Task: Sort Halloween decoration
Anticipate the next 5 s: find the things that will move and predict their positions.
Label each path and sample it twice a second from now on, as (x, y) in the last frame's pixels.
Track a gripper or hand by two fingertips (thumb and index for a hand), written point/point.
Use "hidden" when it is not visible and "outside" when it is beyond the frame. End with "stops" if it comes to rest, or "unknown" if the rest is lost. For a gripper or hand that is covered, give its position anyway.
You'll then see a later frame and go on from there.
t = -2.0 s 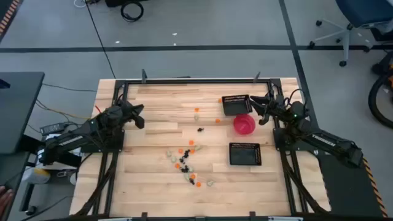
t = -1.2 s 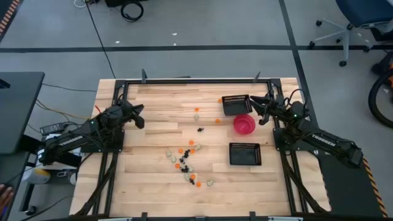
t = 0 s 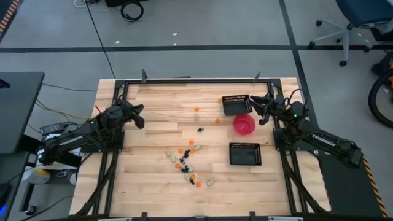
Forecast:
robot's left gripper: (143, 107)/(143, 107) (143, 107)/(143, 107) (145, 101)/(145, 101) (149, 106)/(149, 106) (152, 114)/(152, 114) (152, 107)/(152, 107) (159, 109)/(159, 113) (159, 96)/(161, 103) (161, 90)/(163, 96) (160, 86)/(163, 93) (160, 84)/(163, 91)
robot's right gripper: (249, 100)/(250, 96) (249, 100)/(250, 96) (249, 100)/(250, 96) (250, 98)/(251, 95) (254, 95)/(254, 92) (226, 100)/(227, 96) (208, 115)/(210, 110) (197, 121)/(200, 113) (195, 119)/(198, 111) stops

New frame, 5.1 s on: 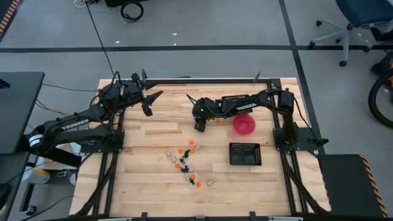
robot's left gripper: (160, 84)/(163, 91) (162, 84)/(164, 91) (162, 85)/(165, 92) (162, 86)/(165, 93) (162, 86)/(165, 93) (162, 87)/(165, 93) (162, 87)/(165, 94) (162, 88)/(165, 94) (162, 85)/(165, 92) (163, 77)/(166, 83) (168, 75)/(172, 81)
robot's right gripper: (194, 119)/(196, 113) (195, 120)/(197, 114) (195, 119)/(196, 115) (197, 119)/(198, 116) (204, 111)/(205, 107) (225, 104)/(228, 101) (227, 107)/(230, 104) (232, 106)/(235, 102) (228, 97)/(231, 93) (210, 100)/(212, 95) (199, 110)/(201, 102)

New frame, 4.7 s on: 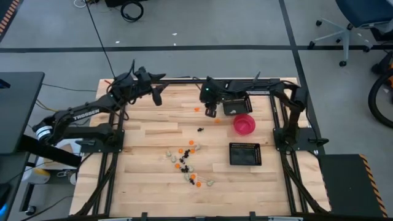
robot's left gripper: (166, 76)/(170, 82) (170, 79)/(173, 85) (173, 92)/(175, 98) (174, 100)/(176, 107) (174, 101)/(176, 107) (174, 101)/(176, 107) (178, 107)/(179, 114) stops
robot's right gripper: (204, 106)/(205, 101) (197, 111)/(198, 103) (196, 113)/(197, 106) (197, 111)/(198, 107) (200, 111)/(201, 108) (214, 119)/(215, 116) (234, 126)/(235, 123) (245, 131)/(246, 127) (254, 138)/(255, 135) (247, 130)/(248, 127) (245, 127)/(247, 124)

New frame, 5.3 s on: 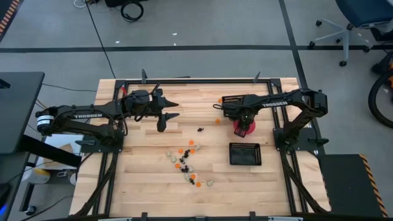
robot's right gripper: (245, 127)/(247, 122) (228, 120)/(231, 114) (213, 125)/(215, 119) (213, 128)/(214, 120) (216, 124)/(216, 117) (217, 124)/(218, 119) (219, 125)/(219, 121) (218, 125)/(218, 121) (221, 123)/(221, 119) (237, 122)/(238, 119) (242, 124)/(243, 121)

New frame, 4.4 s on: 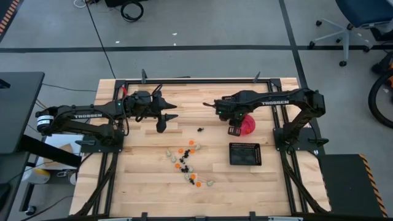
hand on the right: outside outside outside outside outside outside (233, 219)/(238, 211) (238, 218)/(242, 209) (242, 217)/(246, 208) stops
robot's right gripper: (235, 123)/(236, 119) (242, 124)/(244, 120) (242, 126)/(244, 122) (231, 117)/(233, 111) (213, 115)/(214, 109) (210, 102)/(212, 97) (215, 103)/(216, 97) (220, 102)/(221, 96) (224, 101)/(225, 95) stops

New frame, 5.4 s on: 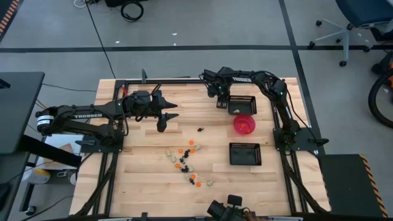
robot's right gripper: (224, 102)/(224, 98) (219, 109)/(219, 106) (225, 125)/(225, 122) (236, 124)/(236, 121) (241, 126)/(242, 122) (238, 125)/(240, 119) (208, 132)/(209, 125) (194, 127)/(194, 120) (198, 130)/(198, 124) (193, 133)/(193, 127) (199, 132)/(199, 127)

